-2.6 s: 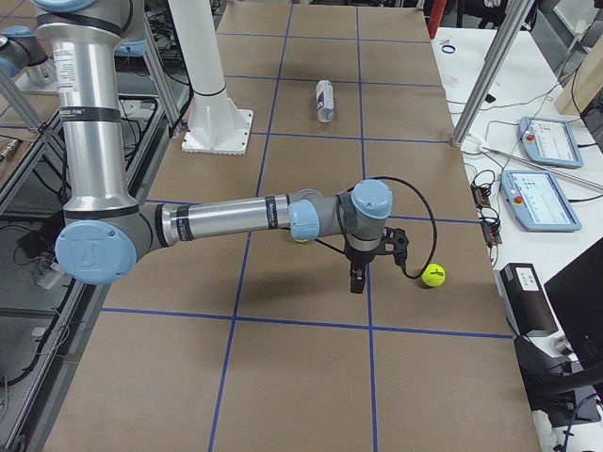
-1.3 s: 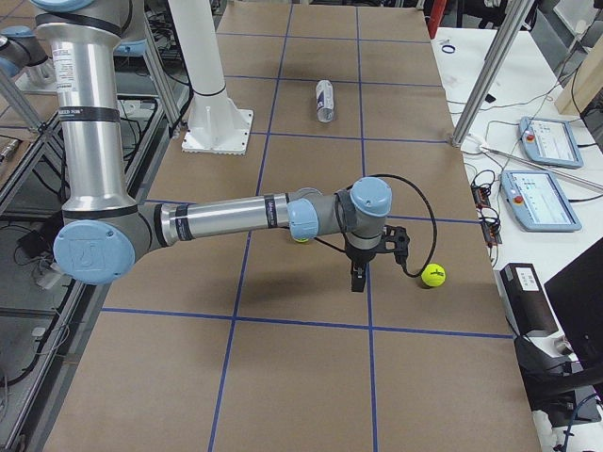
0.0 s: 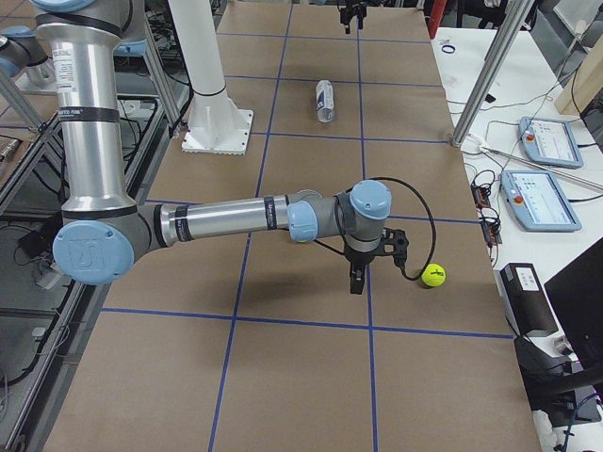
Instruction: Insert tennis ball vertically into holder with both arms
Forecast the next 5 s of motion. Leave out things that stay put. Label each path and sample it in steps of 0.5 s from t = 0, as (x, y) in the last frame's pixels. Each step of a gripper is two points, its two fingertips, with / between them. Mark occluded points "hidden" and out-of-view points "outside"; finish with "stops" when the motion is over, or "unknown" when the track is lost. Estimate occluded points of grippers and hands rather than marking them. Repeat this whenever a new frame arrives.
robot's left gripper: (359, 31)/(347, 36) (348, 66)/(331, 67) (341, 87)/(322, 86) (337, 107)/(317, 107) (334, 111)/(315, 111) (333, 115)/(314, 115) (335, 116)/(316, 117) stops

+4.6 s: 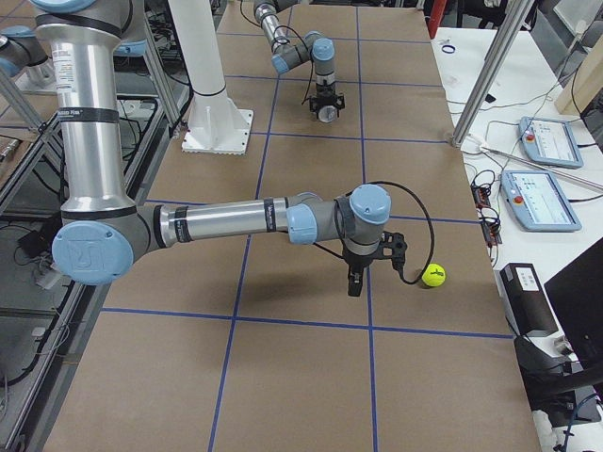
clear tennis ball can: (327, 102) (327, 101) (327, 101) (330, 96) (335, 90) (336, 92) (336, 98) (336, 101) stops
robot's left gripper: (336, 118)/(317, 119) (335, 118)/(318, 119) (335, 118)/(319, 119) (342, 106)/(325, 109) (351, 92)/(334, 98) (359, 77)/(343, 83) (356, 79)/(341, 84) (353, 82)/(339, 86) stops
robot's right gripper: (353, 263)/(352, 292) (353, 264)/(352, 293) (352, 264)/(352, 294) (353, 264)/(352, 293) (352, 261)/(352, 291) (350, 246)/(350, 276) (347, 216)/(347, 244) (324, 205)/(324, 230) (302, 214)/(303, 237) (298, 217)/(300, 239) (299, 224)/(302, 245)

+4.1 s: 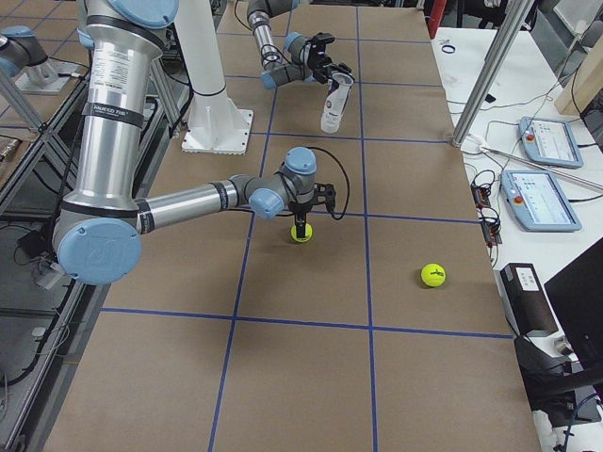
clear tennis ball can: (335, 103) (335, 104) (334, 105) (334, 106) (331, 109) (329, 110) (327, 112) (325, 113) (322, 114) stops
yellow tennis ball: (301, 232) (302, 230) (302, 227) (302, 225) (313, 193) (323, 154) (327, 130) (328, 117) (329, 105) (329, 96) (326, 91)
robot's left gripper: (353, 83)/(339, 88) (352, 84)/(338, 89) (351, 86)/(337, 90) (351, 87)/(337, 92) (347, 93)/(333, 98) (346, 92)/(332, 98) (343, 93)/(328, 100) (336, 95)/(320, 102) stops
robot's right gripper: (300, 214)/(301, 237) (298, 218)/(300, 240) (300, 224)/(303, 245) (302, 222)/(304, 238) (313, 189)/(313, 204) (326, 147)/(325, 161) (325, 121)/(324, 135) (327, 105)/(325, 119) (330, 99)/(327, 113) (331, 94)/(328, 108) (329, 90)/(326, 103)

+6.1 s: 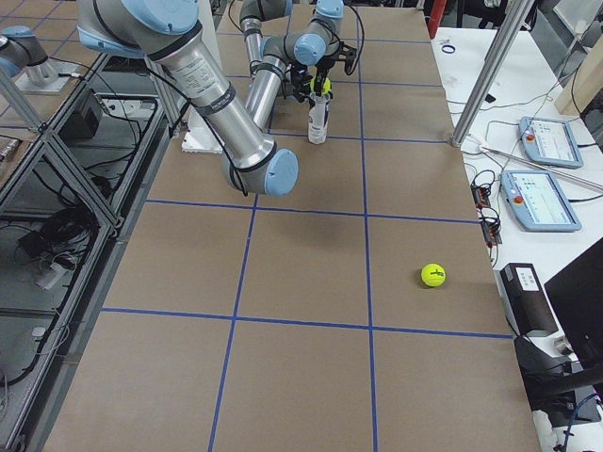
yellow tennis ball: (320, 86) (319, 102) (318, 119) (317, 133) hidden hidden hidden hidden (317, 133) stops
robot's right gripper: (322, 84)/(318, 97) (321, 84)/(317, 97) (320, 84)/(316, 98) (321, 82)/(316, 99) (341, 106)/(335, 123) (393, 168)/(387, 185) (425, 229)/(420, 248) (432, 253)/(425, 272) (434, 263)/(427, 281) (433, 268)/(427, 286) (435, 269)/(429, 286)

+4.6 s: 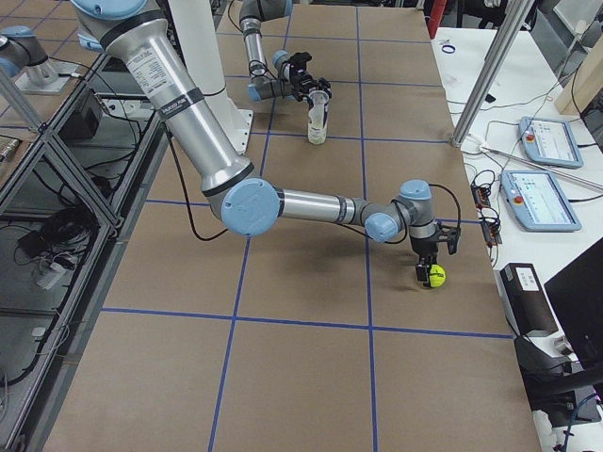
yellow tennis ball: (433, 275) (435, 275) (425, 258) (391, 200) (357, 142) (327, 94) (324, 99) (321, 104) (318, 109) (318, 113) (318, 117)
robot's left gripper: (330, 98)/(312, 105) (330, 98)/(313, 105) (330, 98)/(313, 105) (330, 98)/(312, 105) (330, 98)/(312, 105) (330, 98)/(312, 105) (329, 99)/(312, 106) (329, 99)/(312, 106) (329, 99)/(312, 106) (329, 93)/(311, 99) (333, 63)/(315, 68)
robot's right gripper: (434, 269)/(428, 286) (435, 270)/(430, 286) (440, 261)/(435, 274) (417, 193)/(410, 205) (357, 116)/(347, 128) (328, 86)/(319, 98) (323, 82)/(313, 94) (322, 83)/(313, 95) (323, 81)/(311, 96) (324, 81)/(311, 97) (338, 100)/(326, 116)

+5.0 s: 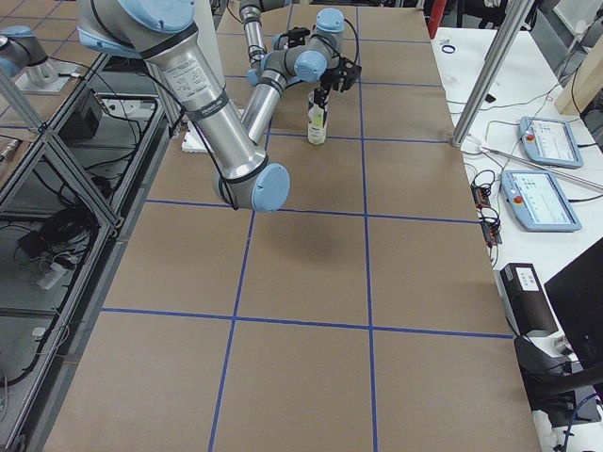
robot's left gripper: (332, 64)/(314, 69) (367, 52)/(354, 57) (389, 57)/(383, 62) (393, 28)/(391, 33) (383, 2)/(380, 10) (369, 2)/(366, 10) (361, 0)/(360, 9) outside outside outside outside
robot's right gripper: (338, 98)/(325, 115) (356, 136)/(347, 154) (378, 170)/(373, 189) (391, 206)/(390, 228) (377, 245)/(378, 272) (360, 259)/(364, 289) (357, 269)/(364, 299) (359, 275)/(366, 306) (355, 279)/(361, 310) (339, 281)/(344, 313) (339, 279)/(344, 311)

